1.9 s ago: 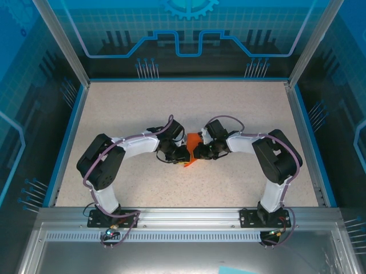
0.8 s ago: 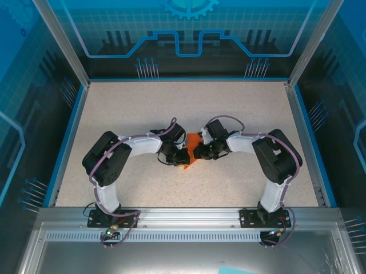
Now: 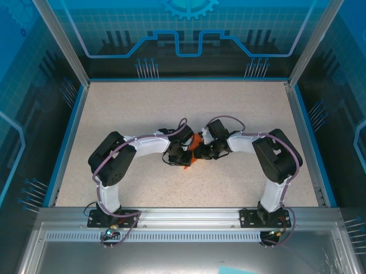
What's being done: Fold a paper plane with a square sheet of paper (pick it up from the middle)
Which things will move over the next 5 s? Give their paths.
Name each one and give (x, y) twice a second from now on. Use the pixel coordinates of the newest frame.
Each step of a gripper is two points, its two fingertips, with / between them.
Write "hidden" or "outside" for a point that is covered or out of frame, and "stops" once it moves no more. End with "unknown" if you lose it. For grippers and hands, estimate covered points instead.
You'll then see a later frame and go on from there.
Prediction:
robot's left gripper: (186, 166)/(187, 166) (185, 167)/(186, 167) (185, 167)/(186, 167) (186, 167)/(187, 167) (186, 167)/(187, 167) (186, 167)/(187, 167) (185, 170)/(187, 170) (178, 177)/(180, 178) (188, 156)/(190, 157) stops
robot's right gripper: (194, 157)/(196, 157) (196, 156)/(198, 157) (205, 151)/(207, 152) (195, 156)/(197, 156) (197, 157)/(199, 157) (197, 157)/(199, 157) (196, 157)/(198, 157) (196, 157)/(198, 157) (199, 154)/(201, 155) (202, 151)/(205, 152) (201, 154)/(205, 155)

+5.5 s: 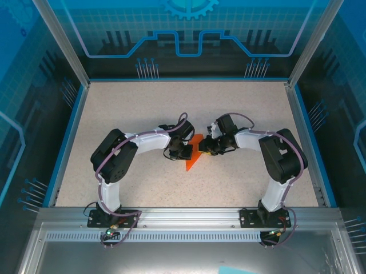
robot's right gripper: (198, 150)/(201, 152) (197, 151)/(198, 152) (196, 151)/(196, 151) (195, 148)/(195, 148) (192, 147)/(193, 147) (191, 147)/(192, 147) (189, 147)/(190, 147) (189, 149)/(190, 150) (192, 150)/(193, 150) (193, 151)/(194, 152) (193, 152)/(196, 154)

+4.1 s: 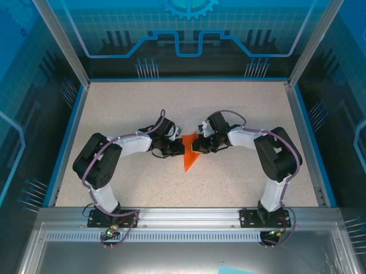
robot's right gripper: (192, 150)/(193, 151) (193, 151)/(194, 152) (193, 153)/(196, 154) (190, 158)/(192, 159) (190, 160)/(191, 160) (188, 158)/(190, 159) (187, 156)/(189, 157) (189, 153)/(191, 153) (190, 153)/(192, 153) (189, 154)/(191, 154) (188, 154)/(189, 155)

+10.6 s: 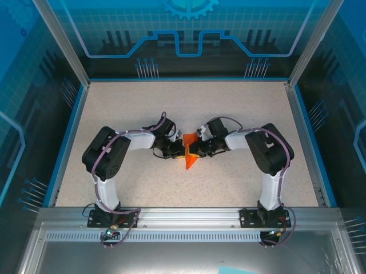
robot's left gripper: (185, 156)/(185, 156) (185, 156)/(185, 156) (187, 148)/(187, 148) (187, 147)/(187, 147) (187, 146)/(187, 146) (185, 143)/(185, 143) (186, 146)/(186, 146) stops

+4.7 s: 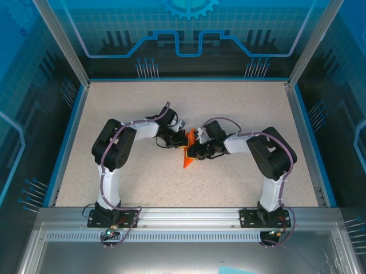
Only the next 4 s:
robot's left gripper: (187, 146)/(187, 146) (187, 146)/(187, 146) (187, 146)/(187, 146) (188, 145)/(188, 145) (188, 146)/(188, 146) (189, 145)/(190, 145) (187, 142)/(190, 142) (184, 160)/(188, 159) (184, 160)/(187, 160)
robot's right gripper: (186, 156)/(188, 157) (186, 157)/(187, 157) (184, 157)/(186, 157) (191, 151)/(192, 152) (193, 145)/(194, 145) stops

